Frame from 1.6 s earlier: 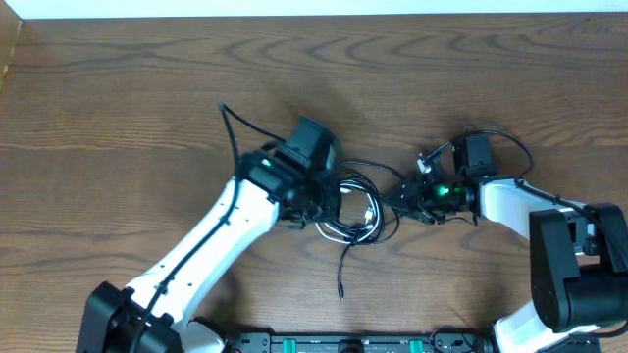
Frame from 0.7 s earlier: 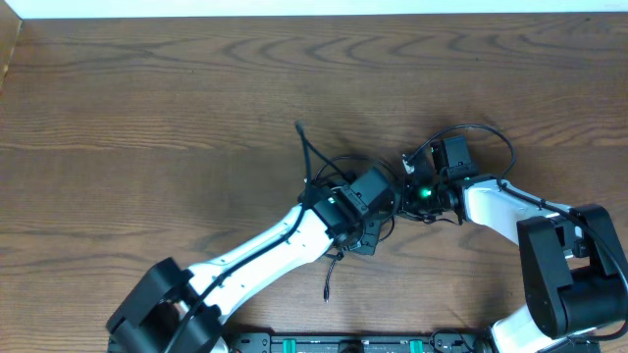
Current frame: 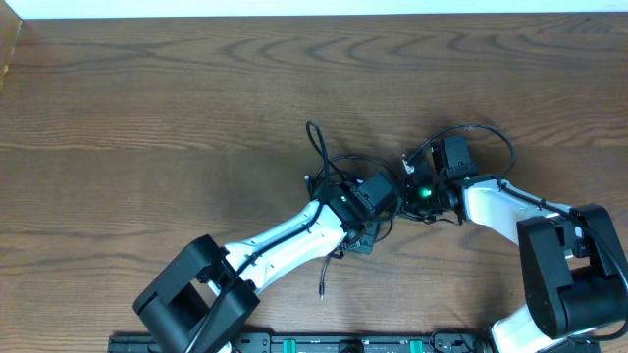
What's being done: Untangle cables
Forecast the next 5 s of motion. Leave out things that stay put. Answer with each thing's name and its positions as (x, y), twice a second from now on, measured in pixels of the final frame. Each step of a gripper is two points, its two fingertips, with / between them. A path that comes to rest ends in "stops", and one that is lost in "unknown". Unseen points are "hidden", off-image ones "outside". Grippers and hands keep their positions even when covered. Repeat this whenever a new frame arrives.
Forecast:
black cable: (355, 202) (348, 200) (340, 198) (335, 189) (335, 186) (335, 185) (333, 184) (336, 181) (342, 179) (352, 186) (360, 195)
white cable: (348, 210) (344, 206) (340, 202) (330, 193) (330, 189) (331, 188) (330, 188) (331, 187) (336, 188) (349, 195) (359, 204)
robot's left gripper: (347, 236)/(356, 239) (346, 232)/(347, 233) (338, 213)/(340, 213) (322, 202)/(324, 202) (326, 194)/(328, 193) (329, 192)/(331, 191) (333, 189)/(335, 188) (338, 190)/(340, 189) (368, 187)/(369, 186) (359, 172)/(359, 171) (348, 150)/(348, 149)
robot's right gripper: (377, 205)/(385, 208) (376, 204)/(385, 208) (371, 186)/(385, 197) (380, 170)/(389, 203) (379, 168)/(386, 204) (345, 170)/(354, 202) (328, 176)/(339, 208) (336, 184)/(346, 209) (351, 188)/(351, 188) (367, 187)/(368, 188) (382, 196)/(383, 196)

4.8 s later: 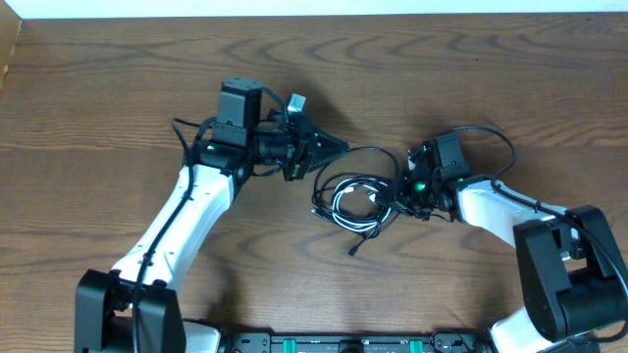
robot's left gripper: (346, 148)/(347, 147) (360, 203)/(362, 202) (352, 222)/(366, 216) (321, 223)/(336, 218) (321, 223)/(337, 219) (343, 220)/(358, 218) (339, 226)/(354, 221) (339, 224)/(354, 219) (343, 221)/(348, 219) stops
robot's right gripper: (381, 199)/(382, 199) (382, 195)/(383, 195) (372, 191)/(383, 197) (366, 190)/(396, 209) (386, 225)/(409, 232) (389, 217)/(396, 218) (387, 214)/(398, 215) (381, 215)/(393, 213) (379, 215)/(391, 213) (381, 225)/(392, 223) (379, 221)/(384, 220)

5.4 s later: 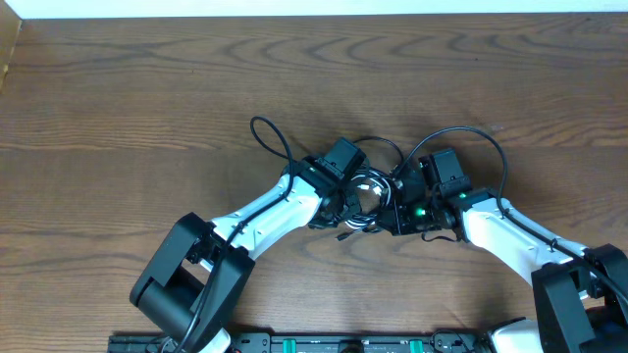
black cable: (368, 185) (367, 185) (367, 185) (365, 182) (363, 177) (366, 165) (367, 162) (361, 162) (357, 162) (361, 160) (374, 158)
white cable: (366, 200) (363, 199) (360, 197) (358, 196) (359, 185) (364, 168) (363, 166) (357, 176) (351, 184) (348, 185) (357, 184)
robot's left gripper: (341, 215)/(346, 214) (341, 215)/(346, 213) (341, 215)/(346, 213) (341, 214)/(346, 212) (343, 202)/(347, 200) (351, 182)/(356, 180) (358, 180)/(360, 179) (354, 172)/(355, 172) (334, 206)/(335, 205) (328, 207)/(329, 206) (326, 207)/(328, 206)
robot's right gripper: (376, 221)/(378, 221) (372, 219)/(372, 219) (358, 210)/(358, 210) (359, 204)/(359, 204) (357, 189)/(357, 189) (362, 172)/(362, 172) (365, 169)/(365, 169) (366, 157)/(366, 157) (367, 142)/(367, 142) (382, 125)/(382, 125) (432, 95)/(432, 95)

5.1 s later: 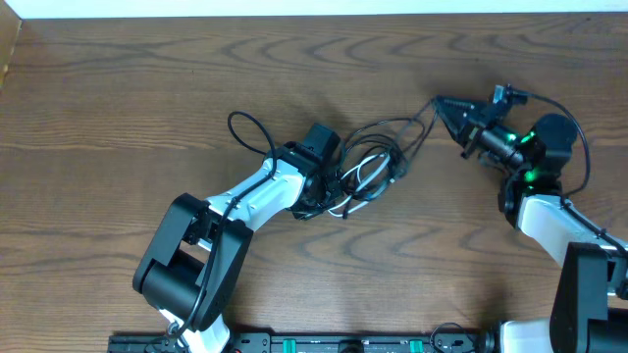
black cable: (377, 158) (379, 171) (373, 183) (381, 195) (385, 200) (383, 196) (376, 191) (373, 190) stops
white cable: (359, 184) (363, 192) (351, 198) (359, 202) (364, 207) (357, 202) (351, 200) stops
robot's left gripper: (326, 207)/(327, 206) (321, 209)/(322, 209) (310, 187)/(327, 180) (338, 222)/(356, 215) (345, 220)/(346, 220) (330, 211)/(331, 210) (323, 208)/(325, 208) (319, 208)/(321, 207) stops
robot's right gripper: (436, 102)/(436, 102) (446, 135)/(446, 135) (437, 176)/(437, 176) (437, 218)/(437, 218) (443, 228)/(443, 228) (469, 222)/(469, 222) (460, 185)/(472, 192) (435, 177)/(459, 191) (404, 212)/(417, 216) (369, 217)/(379, 219) (368, 215)/(374, 216)

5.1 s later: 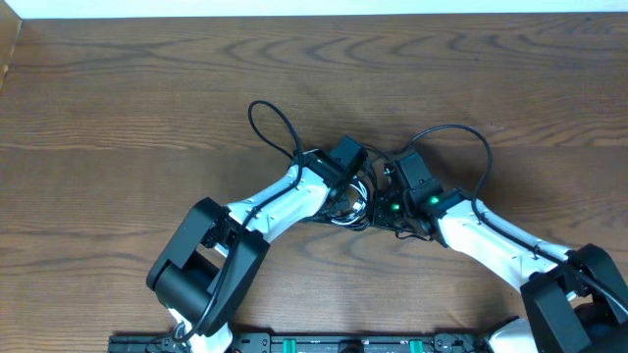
black cable: (371, 190) (371, 191) (370, 191) (369, 211) (364, 209) (360, 207) (360, 207) (359, 207) (358, 205) (356, 201) (363, 195)
robot's right gripper: (368, 214)/(372, 215) (365, 216)/(370, 217) (364, 220)/(364, 220) (402, 192)/(402, 192) (444, 155)/(444, 155) (425, 193)/(458, 206) (387, 225)/(419, 237) (354, 250)/(380, 251) (349, 240)/(361, 241) (350, 226)/(350, 226) (397, 167)/(397, 167)

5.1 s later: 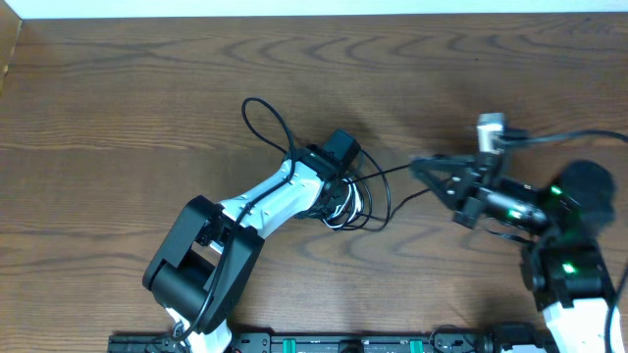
black cable: (365, 194) (385, 194) (389, 199) (388, 209) stops
robot's left gripper: (315, 205)/(316, 205) (313, 206)/(315, 205) (309, 206)/(310, 205) (314, 202)/(322, 201) (322, 191)/(333, 190) (325, 191)/(333, 190) (325, 191)/(333, 190) (322, 200)/(330, 199) (325, 195)/(333, 194) (327, 192)/(335, 191) (327, 192)/(337, 190)
robot's right gripper: (415, 163)/(415, 163) (468, 144)/(468, 144) (476, 155)/(476, 155) (456, 201)/(456, 201) (453, 206)/(453, 206) stops

